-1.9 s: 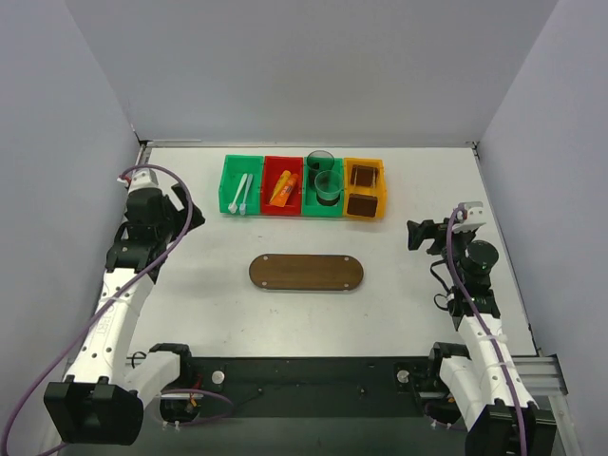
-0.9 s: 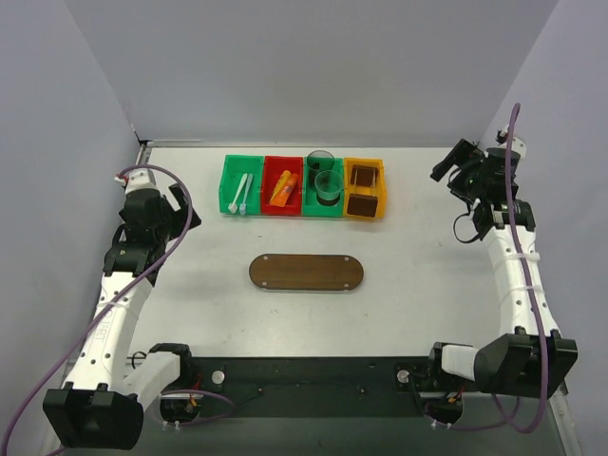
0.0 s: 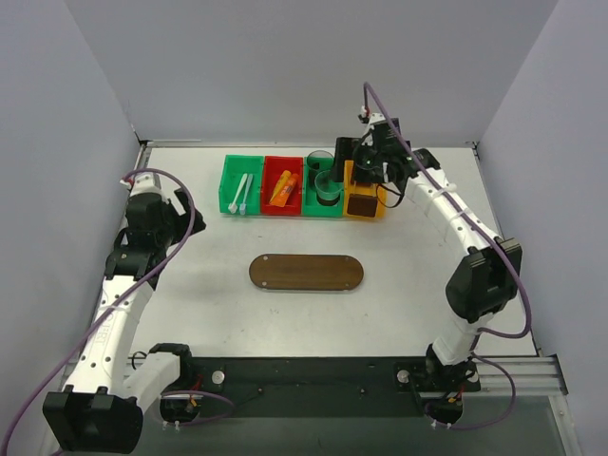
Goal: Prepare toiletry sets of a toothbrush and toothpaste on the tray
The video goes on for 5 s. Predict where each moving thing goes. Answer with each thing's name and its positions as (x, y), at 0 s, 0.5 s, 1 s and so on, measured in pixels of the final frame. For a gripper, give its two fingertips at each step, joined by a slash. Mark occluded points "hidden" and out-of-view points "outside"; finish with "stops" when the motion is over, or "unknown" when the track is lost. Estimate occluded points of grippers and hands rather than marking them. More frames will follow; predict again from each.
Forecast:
clear cup with brown band: (328, 188) (328, 188) (328, 188) (328, 188) (328, 188) (328, 186) (321, 184) (288, 228) (269, 257) (262, 261) (260, 262)
robot's left gripper: (168, 229)/(200, 215) (164, 228)/(196, 214) (163, 231)/(196, 217) (167, 230)/(200, 218) (174, 229)/(207, 219) (175, 229)/(209, 219) (183, 227)/(216, 218) (177, 222)/(207, 208) (170, 250)/(201, 234) stops
robot's right gripper: (330, 176)/(360, 176) (308, 171)/(331, 170) (312, 182)/(328, 176) (315, 193)/(321, 189) (316, 194)/(318, 193) (318, 192)/(318, 192) (320, 172)/(320, 172) (282, 229)/(282, 229) (261, 270)/(261, 270) stops

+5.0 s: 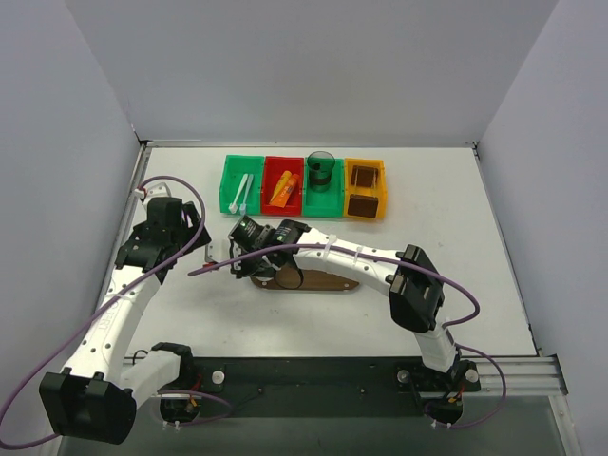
robot's left gripper: (169, 250)/(202, 235) (168, 250)/(201, 235) (167, 250)/(199, 235) (166, 252)/(199, 237) (166, 249)/(199, 235) (206, 240)/(238, 237) (228, 244)/(255, 247) (231, 247)/(250, 249) (237, 249)/(247, 250) (241, 251)/(244, 251) (239, 252)/(240, 252)
robot's right gripper: (257, 270)/(257, 270) (253, 271)/(253, 271) (252, 272)/(252, 272) (249, 272)/(250, 261) (247, 261)/(253, 243) (299, 210)/(314, 202) stops

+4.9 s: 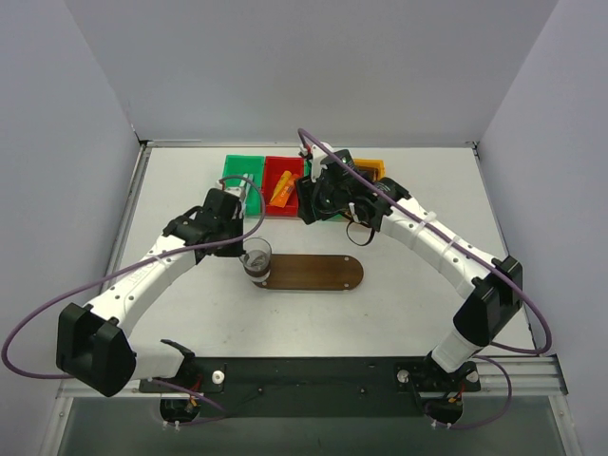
clear toothbrush holder with wooden ends: (363, 190) (363, 190) (363, 190) (363, 190) (363, 190) (363, 190) (365, 189) (371, 185) (360, 180) (338, 186) (322, 202)
robot's left gripper: (239, 252)/(241, 252) (238, 252)/(240, 252) (228, 251)/(246, 252) (217, 239)/(245, 240) (190, 225)/(217, 218) (193, 225)/(220, 218) (194, 225)/(221, 218) (193, 225)/(220, 218) (197, 224)/(223, 218) (210, 215)/(234, 210) (242, 189)/(263, 183)
robot's right gripper: (300, 212)/(313, 206) (298, 209)/(311, 202) (296, 211)/(310, 204) (305, 182)/(320, 178) (321, 169)/(333, 170) (357, 176)/(367, 177) (354, 190)/(358, 190) (361, 190)/(361, 190) (357, 177)/(357, 177) (342, 183)/(342, 183) (314, 209)/(314, 209)

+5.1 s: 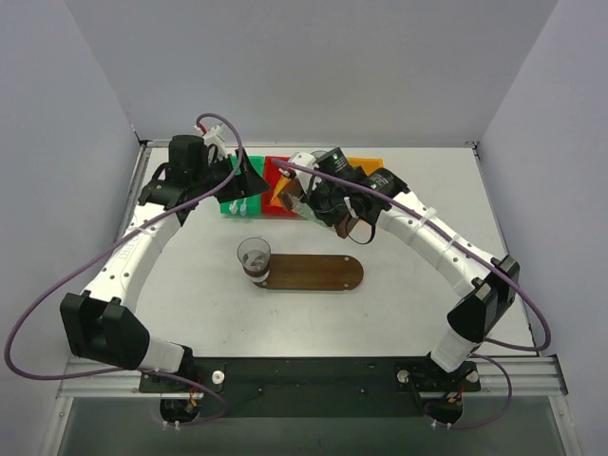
clear toothbrush holder with wooden ends: (318, 207) (309, 218) (305, 217) (299, 202) (300, 194) (306, 202) (316, 212) (321, 214) (324, 212) (338, 208) (341, 222)
robot's left gripper: (249, 192)/(270, 187) (270, 198)/(292, 198) (281, 202)/(288, 203) (271, 188)/(279, 189) (262, 183)/(271, 184) (262, 182)/(271, 185) (281, 179)/(290, 184) (289, 178)/(297, 184) (292, 178)/(300, 185) (289, 174)/(311, 192) (291, 175)/(317, 196)
robot's right gripper: (316, 215)/(316, 215) (311, 225)/(311, 225) (309, 224)/(309, 224) (314, 217)/(327, 205) (331, 198)/(350, 196) (350, 184)/(366, 192) (344, 207)/(356, 217) (342, 221)/(352, 229) (343, 225)/(351, 232) (361, 217)/(369, 224) (377, 212)/(386, 217)

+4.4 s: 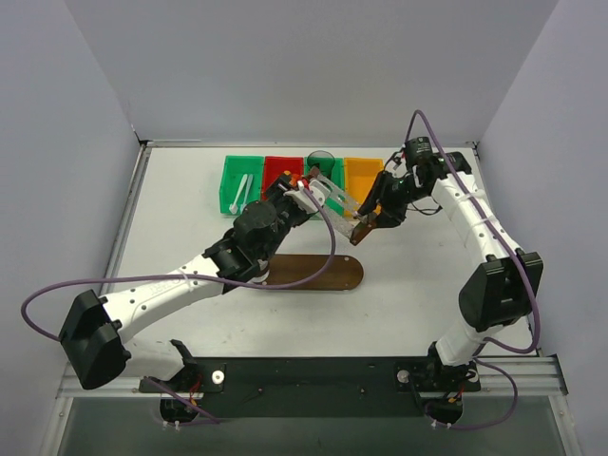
clear toothbrush holder with wooden ends: (337, 206) (340, 220) (344, 234) (331, 253) (319, 264) (319, 265) (315, 262) (311, 265) (308, 267) stops
robot's left gripper: (290, 175)/(309, 190) (291, 177)/(316, 198) (219, 165)/(251, 172) (211, 202)/(239, 201) (210, 206)/(238, 205) (207, 210)/(236, 208) (203, 215)/(233, 213) (206, 221)/(235, 220) stops
robot's right gripper: (357, 219)/(365, 225) (373, 212)/(383, 217) (384, 231)/(394, 233) (355, 248)/(365, 247) (342, 255)/(352, 253) (341, 259)/(351, 257) (338, 257)/(348, 256) (335, 263)/(345, 262) (333, 264)/(343, 263) stops

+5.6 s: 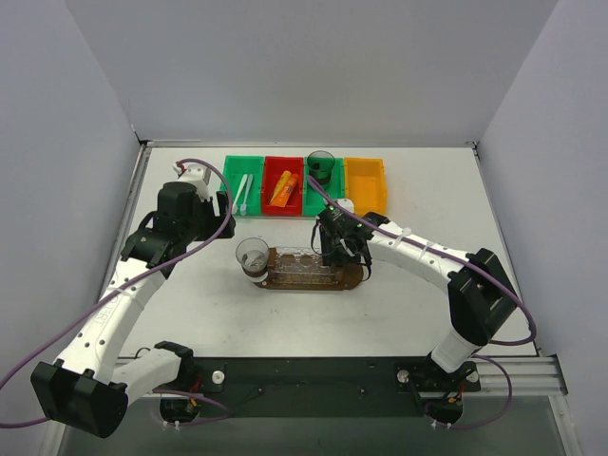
robot's left gripper: (205, 224)/(235, 222) (205, 224)/(234, 222) (205, 224)/(234, 222) (204, 223)/(234, 222) (199, 215)/(229, 213) (191, 217)/(223, 215) (189, 223)/(221, 221) (189, 225)/(220, 223) (187, 227)/(218, 225) stops
robot's right gripper: (329, 263)/(339, 262) (329, 263)/(340, 262) (327, 262)/(343, 260) (333, 257)/(351, 256) (356, 201)/(371, 202) (332, 164)/(342, 167) (336, 163)/(345, 166) (330, 167)/(337, 171) (328, 167)/(334, 170) (330, 171)/(330, 171) (335, 172)/(335, 172)

